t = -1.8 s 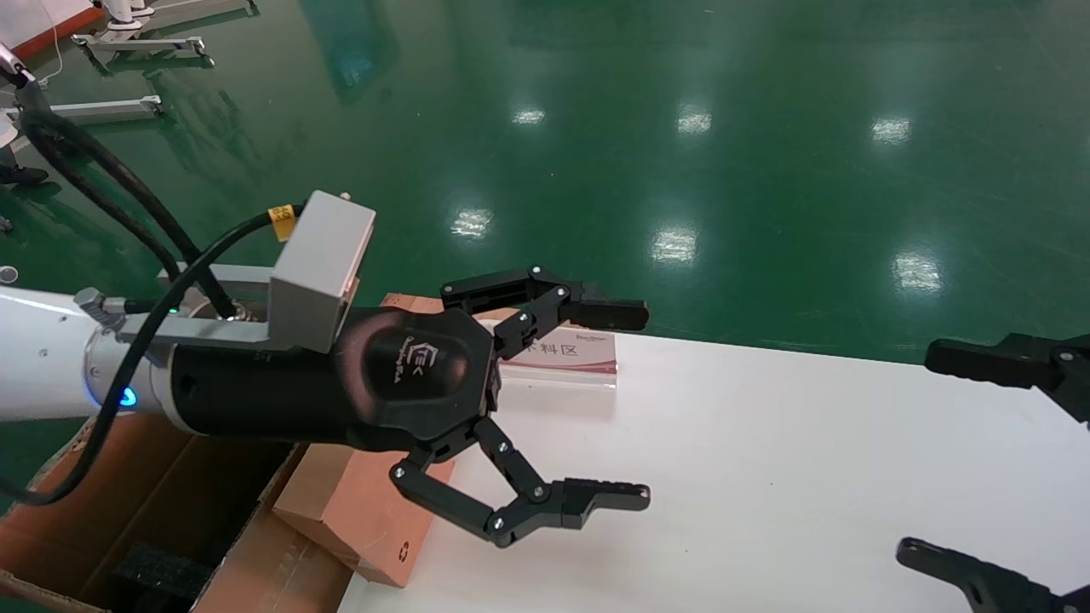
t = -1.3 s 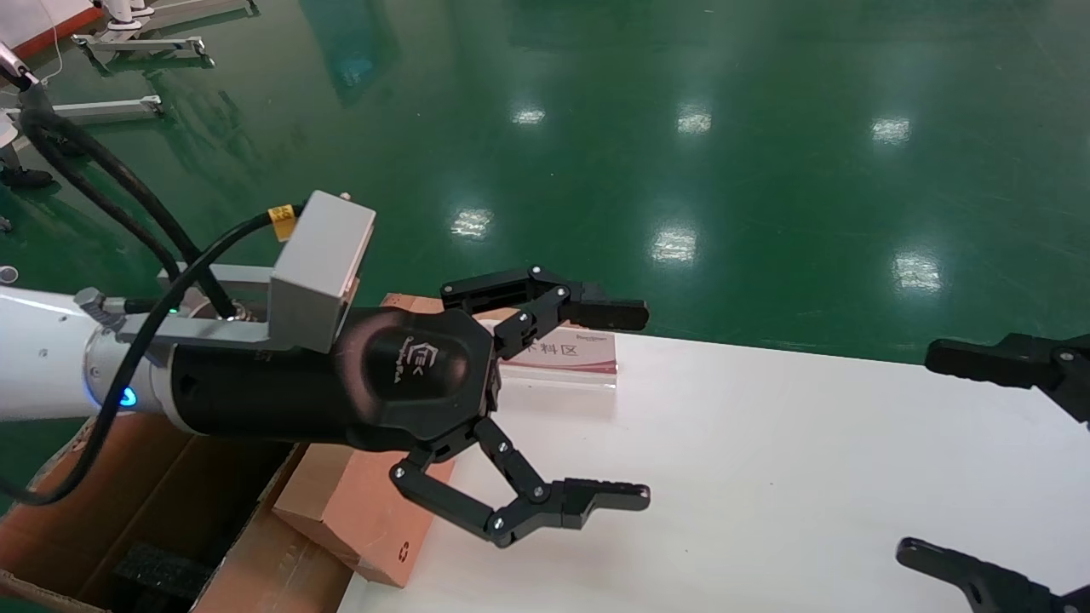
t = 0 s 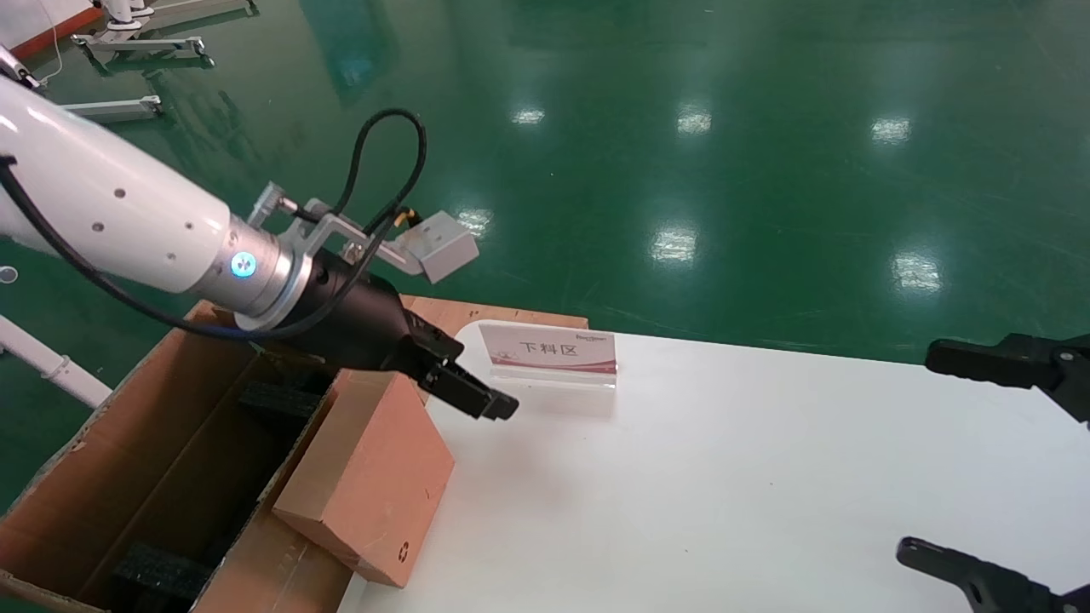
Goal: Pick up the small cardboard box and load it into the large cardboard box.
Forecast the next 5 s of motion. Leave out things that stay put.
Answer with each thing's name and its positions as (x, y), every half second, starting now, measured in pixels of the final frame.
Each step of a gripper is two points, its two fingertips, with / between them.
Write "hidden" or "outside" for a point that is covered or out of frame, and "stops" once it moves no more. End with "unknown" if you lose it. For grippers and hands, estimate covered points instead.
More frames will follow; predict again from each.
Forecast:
small cardboard box: (364, 475) (364, 475) (364, 475) (364, 475) (364, 475) (364, 475) (364, 475) (364, 475) (369, 464) (323, 243) (209, 263)
robot's left gripper: (523, 418)/(487, 364) (491, 415)/(454, 361) (436, 419)/(395, 367) (393, 450)/(346, 401) (380, 480)/(331, 433) (385, 490)/(336, 444) (386, 490)/(338, 445) (384, 487)/(342, 448) (381, 456)/(357, 434) (337, 258)/(321, 246) (189, 212)/(174, 200)
robot's right gripper: (1042, 579)/(1057, 391) (1042, 579)/(1057, 391) (1042, 579)/(1057, 391) (1042, 579)/(1057, 391) (1042, 579)/(1057, 391) (1042, 579)/(1057, 391) (1042, 578)/(1057, 391) (1029, 560)/(1044, 398) (1005, 515)/(1016, 421) (997, 477)/(1001, 449) (998, 467)/(999, 458)

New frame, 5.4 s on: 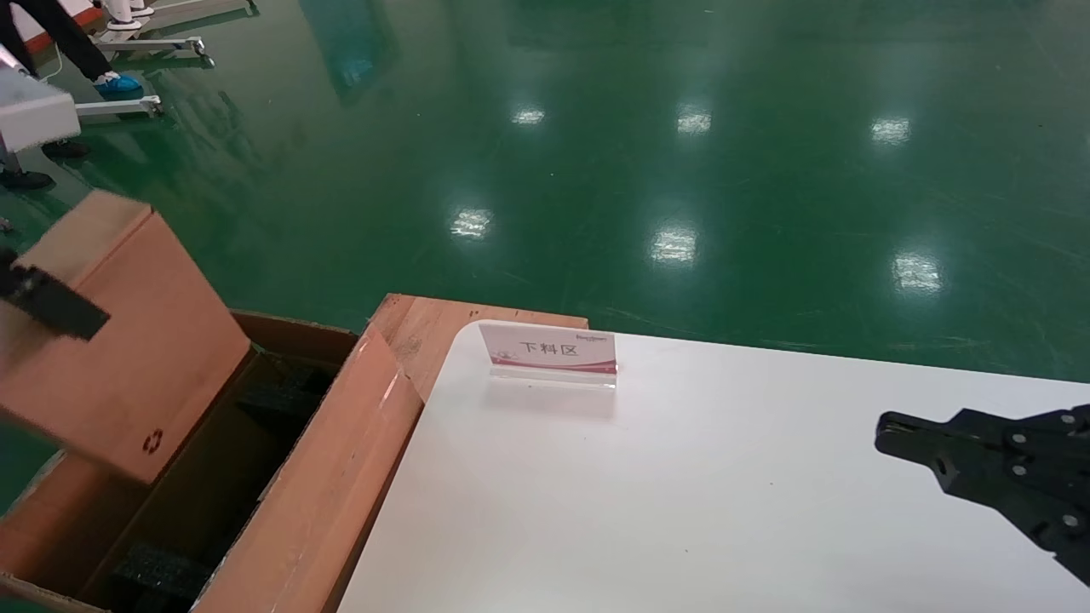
small cardboard box: (107, 337) (131, 387) (155, 438) (135, 458) (107, 467) (108, 457) (117, 444) (125, 437) (130, 454) (128, 472) (126, 478)
robot's left gripper: (118, 337)/(102, 327) (125, 415)/(111, 408) (158, 442)/(145, 435) (139, 462)/(127, 455) (109, 468)/(97, 460) (113, 454)/(101, 446) (120, 446)/(108, 438) (132, 434)/(121, 427) (135, 451)/(124, 444) (127, 476)/(116, 470) (126, 484)/(113, 476)
robot's right gripper: (997, 467)/(999, 458) (997, 478)/(1001, 448) (1006, 516)/(1017, 420) (1030, 561)/(1045, 397) (1042, 577)/(1057, 391) stops

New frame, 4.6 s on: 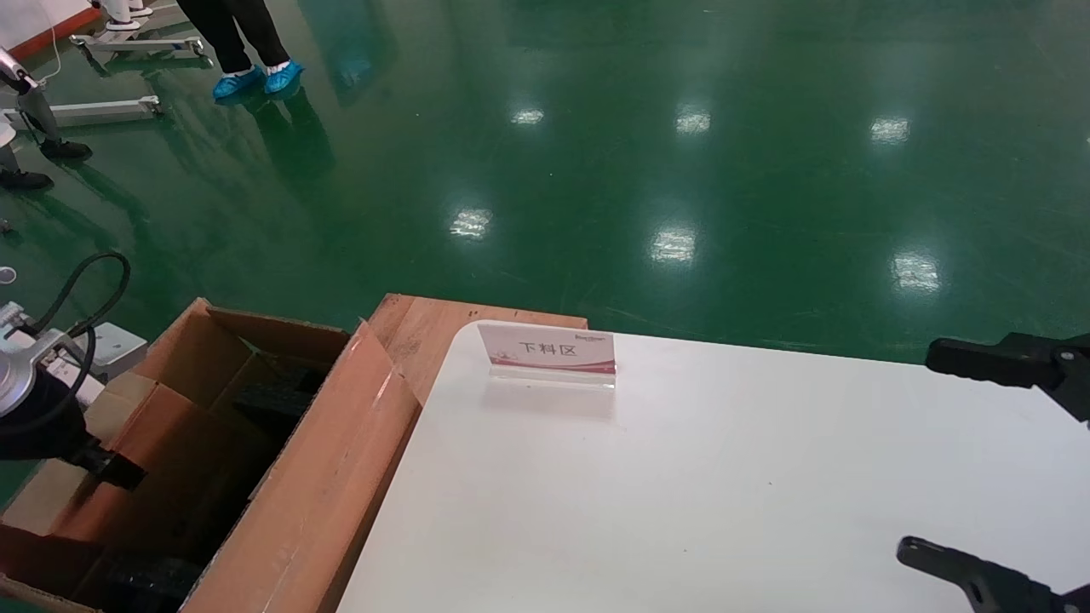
small cardboard box: (128, 475) (126, 479) (230, 492) (231, 503) stops
robot's left gripper: (127, 479)/(116, 473) (126, 485)/(112, 476) (136, 487)/(104, 468) (214, 413)/(169, 376) (297, 324)/(252, 276) (389, 344)/(358, 288) (509, 409)/(492, 337) (612, 476)/(608, 377) (660, 518)/(667, 372) (641, 510)/(648, 342) (641, 510)/(648, 342)

